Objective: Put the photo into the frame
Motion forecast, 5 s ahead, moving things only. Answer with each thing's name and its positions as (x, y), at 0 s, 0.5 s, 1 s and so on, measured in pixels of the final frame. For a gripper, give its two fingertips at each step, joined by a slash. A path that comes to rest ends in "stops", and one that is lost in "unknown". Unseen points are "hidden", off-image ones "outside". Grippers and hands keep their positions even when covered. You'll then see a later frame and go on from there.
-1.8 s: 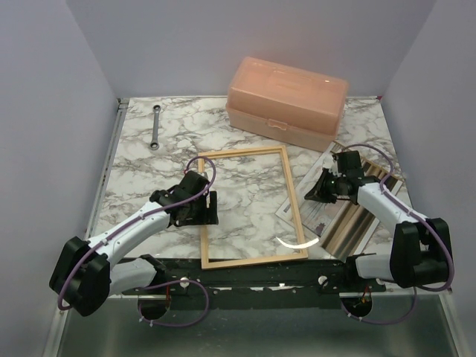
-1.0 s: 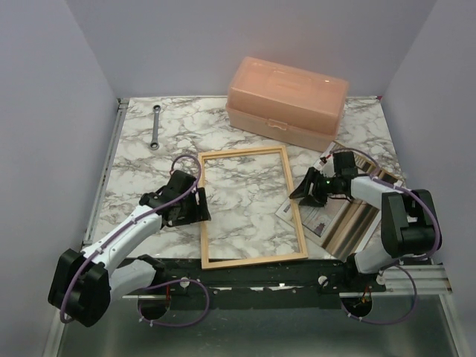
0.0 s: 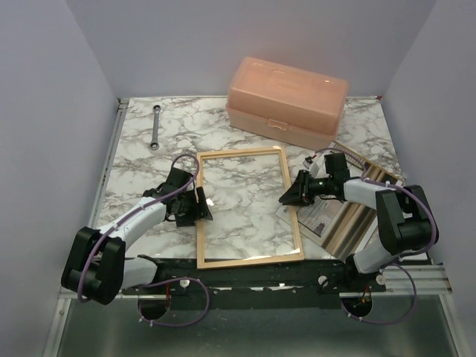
wooden picture frame: (245, 205) (245, 206) (247, 202) (250, 199) stops
clear plastic sheet: (249, 202) (248, 203) (260, 188) (271, 176) (270, 177) (263, 175) (255, 184) (252, 187) (251, 187) (250, 185) (248, 183)
robot's right gripper: (280, 200)/(283, 202) (279, 203)/(279, 203) (288, 179)/(288, 179) (295, 172)/(295, 172) (293, 173)/(293, 173) (287, 169)/(287, 169) (281, 182)/(281, 182) (278, 181)/(278, 182) (276, 182)/(276, 182) (276, 179)/(276, 179) (275, 175)/(275, 175)

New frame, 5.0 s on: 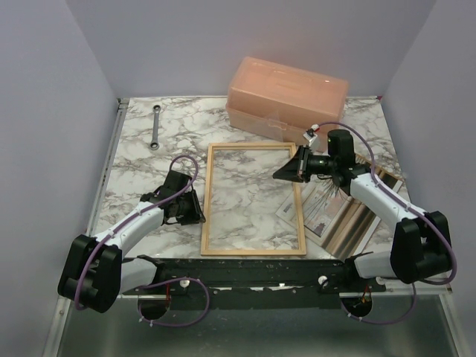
clear plastic sheet: (248, 183) (249, 184) (250, 186) (251, 188) (252, 190) (251, 188) (251, 188) (251, 189) (251, 190) stops
robot's right gripper: (274, 175)/(275, 175) (274, 177)/(274, 177) (276, 180)/(276, 180) (279, 183)/(279, 183) (279, 185)/(279, 185) (277, 183)/(277, 183) (276, 182)/(276, 182) (275, 184)/(275, 184) (275, 185)/(275, 185) (278, 192)/(278, 192) (276, 190)/(276, 190)

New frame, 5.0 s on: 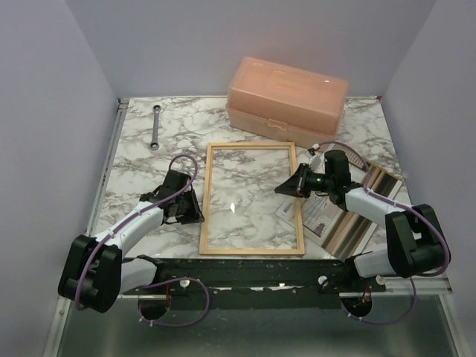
robot's right gripper: (276, 190)/(276, 190) (274, 190)/(274, 190) (278, 197)/(278, 197) (279, 197)/(279, 197) (278, 199)/(278, 199) (274, 198)/(275, 199) (271, 201)/(282, 206) (270, 200)/(286, 206) (272, 200)/(289, 205) (275, 198)/(293, 203) (282, 194)/(302, 199)

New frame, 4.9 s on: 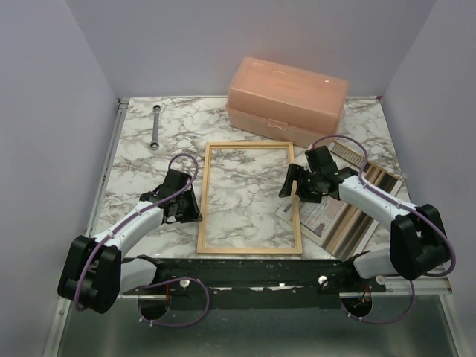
wooden picture frame: (249, 197) (249, 197) (249, 197) (242, 197) (232, 195) (222, 193) stops
clear plastic sheet: (249, 197) (249, 197) (249, 197) (242, 197) (232, 195) (222, 193) stops
robot's left gripper: (198, 218)/(201, 217) (193, 213)/(205, 210) (192, 195)/(211, 194) (195, 193)/(214, 194) (196, 194)/(215, 195) (198, 197)/(217, 198) (208, 204)/(227, 203) (237, 213)/(258, 212) (265, 210)/(286, 209) (278, 205)/(298, 205) (273, 210)/(292, 210)
robot's right gripper: (281, 194)/(300, 199) (284, 195)/(305, 200) (280, 198)/(300, 203) (273, 202)/(292, 206) (261, 200)/(280, 204) (249, 198)/(268, 201) (250, 201)/(270, 204) (269, 189)/(288, 195) (298, 197)/(317, 207) (304, 209)/(322, 221) (305, 214)/(321, 227)

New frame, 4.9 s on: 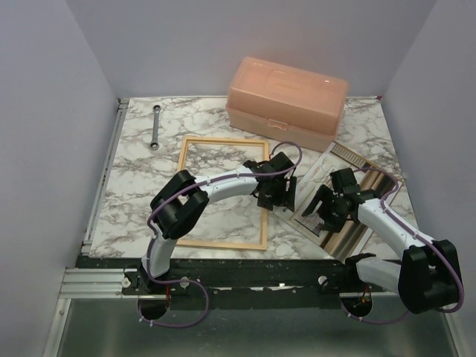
robot's left gripper: (273, 209)/(293, 209) (275, 211)/(293, 212) (279, 207)/(293, 208) (276, 212)/(290, 212) (275, 210)/(288, 211) (276, 211)/(277, 212) (275, 212)/(275, 212) (274, 208)/(280, 209) (269, 210)/(288, 212) (272, 210)/(288, 210) (274, 209)/(283, 209)
robot's right gripper: (305, 214)/(321, 227) (303, 213)/(319, 226) (301, 211)/(317, 225) (300, 211)/(316, 224) (300, 211)/(316, 224) (300, 210)/(315, 224) (300, 210)/(315, 223) (306, 208)/(323, 222) (320, 208)/(336, 223) (306, 209)/(322, 222) (292, 201)/(304, 215)

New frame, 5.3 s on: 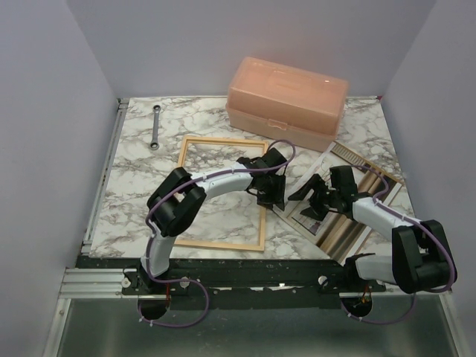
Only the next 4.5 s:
photo of a plant by a window: (338, 200) (338, 199) (337, 201) (326, 205) (292, 201) (259, 195) (244, 195) (244, 195) (244, 195) (254, 179)
robot's left gripper: (274, 209)/(283, 209) (276, 206)/(286, 206) (277, 212)/(277, 212) (269, 211)/(270, 211) (240, 222)/(240, 222) (206, 224)/(206, 224) (183, 228)/(206, 219) (206, 227)/(227, 221) (226, 225)/(245, 220) (228, 225)/(246, 221)
robot's right gripper: (290, 200)/(302, 214) (290, 200)/(302, 214) (290, 199)/(303, 214) (295, 193)/(312, 207) (295, 196)/(312, 210) (295, 199)/(313, 213) (290, 202)/(306, 215) (282, 203)/(293, 213) (276, 209)/(278, 211) (280, 195)/(280, 195)

